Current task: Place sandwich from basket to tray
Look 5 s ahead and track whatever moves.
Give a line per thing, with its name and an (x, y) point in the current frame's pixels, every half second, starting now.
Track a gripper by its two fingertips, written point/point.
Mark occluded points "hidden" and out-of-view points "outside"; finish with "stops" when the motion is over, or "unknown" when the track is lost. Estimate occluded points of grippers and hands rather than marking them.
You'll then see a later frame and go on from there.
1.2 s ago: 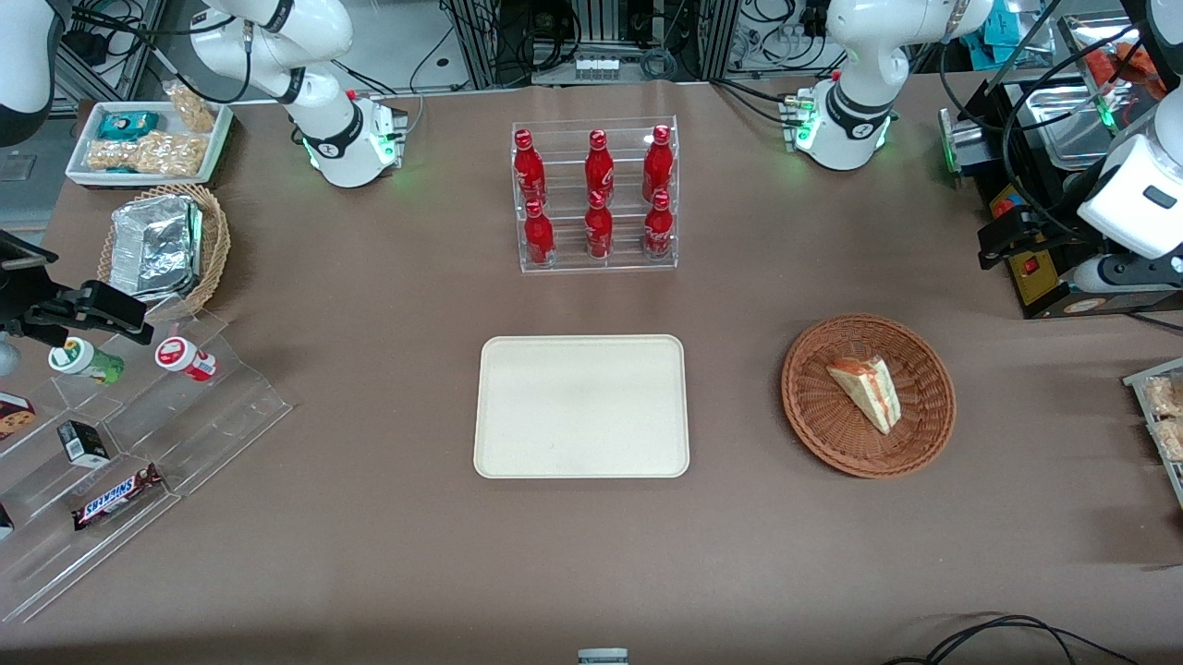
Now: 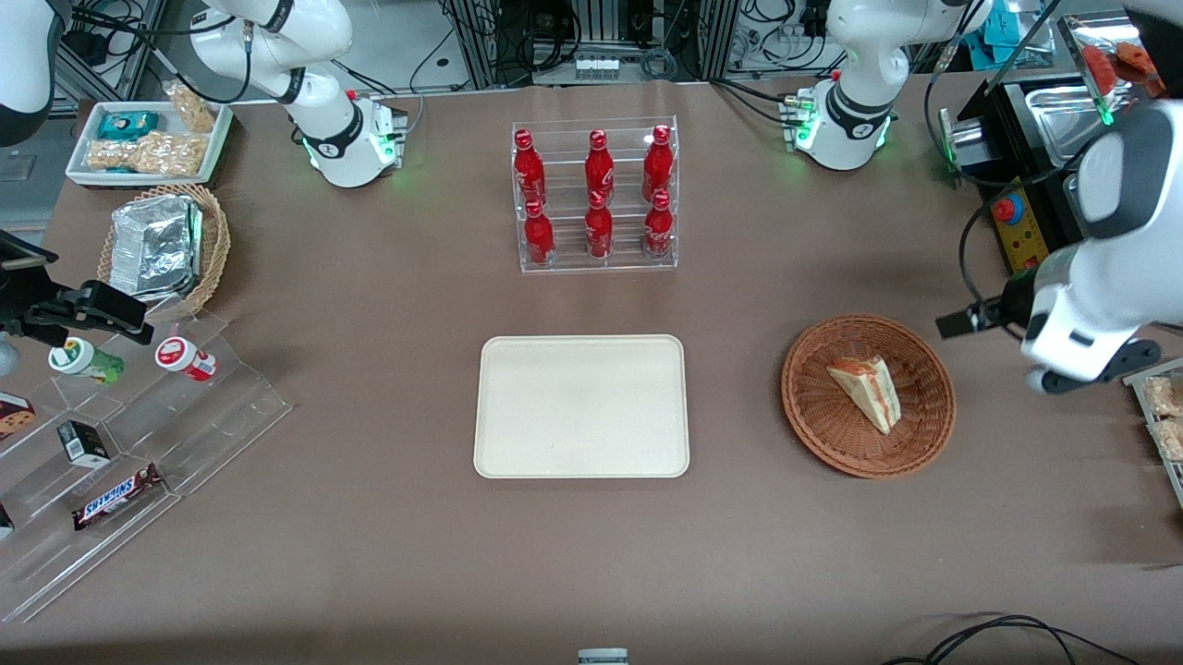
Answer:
triangular sandwich: (869, 392) (869, 392) (869, 392) (869, 392) (870, 394) (876, 406) (758, 396) (680, 397) (627, 399) (610, 397) (608, 397)
gripper: (942, 327)/(1003, 306) (896, 394)/(935, 358) (876, 395)/(911, 360) (863, 388)/(890, 360) (874, 389)/(884, 377) (891, 392)/(894, 388) (776, 378)/(782, 376) (675, 379)/(680, 376) (629, 382)/(635, 380) (612, 384)/(621, 381) (602, 393)/(627, 383)

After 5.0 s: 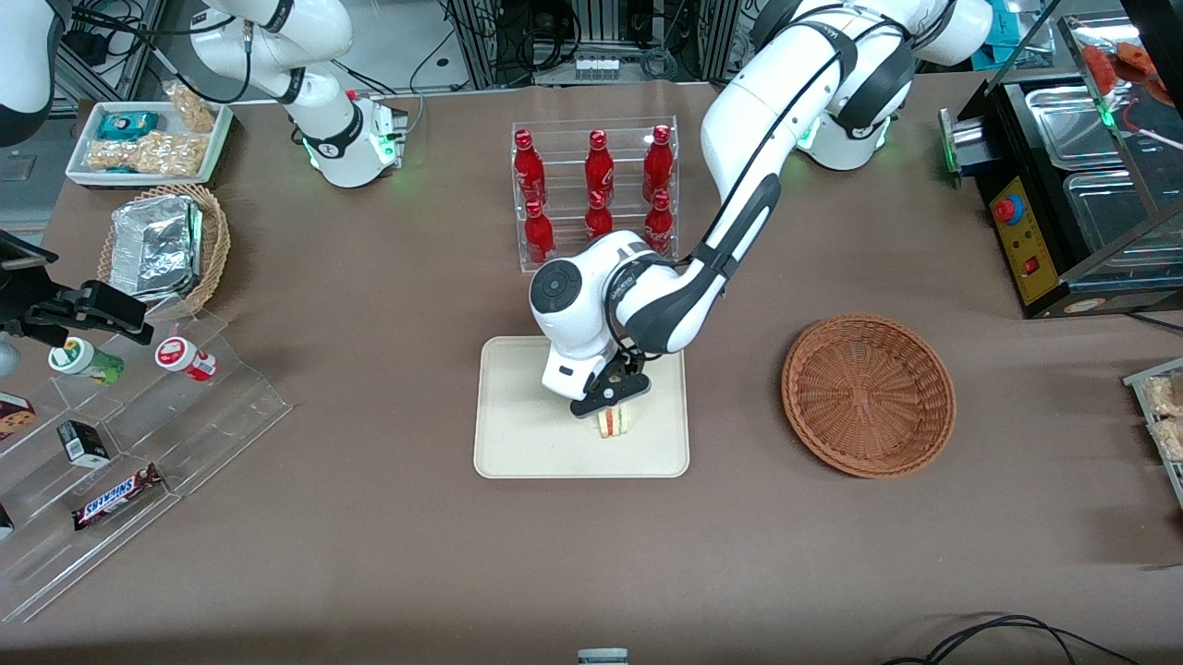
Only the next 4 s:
gripper: (603, 393)/(627, 383) (592, 400)/(636, 380) (625, 392)/(675, 366) (778, 360)/(843, 338) (940, 301)/(1012, 285) (976, 244)/(1048, 225) (997, 217)/(1077, 208) (981, 215)/(1063, 208) (971, 217)/(1052, 212)

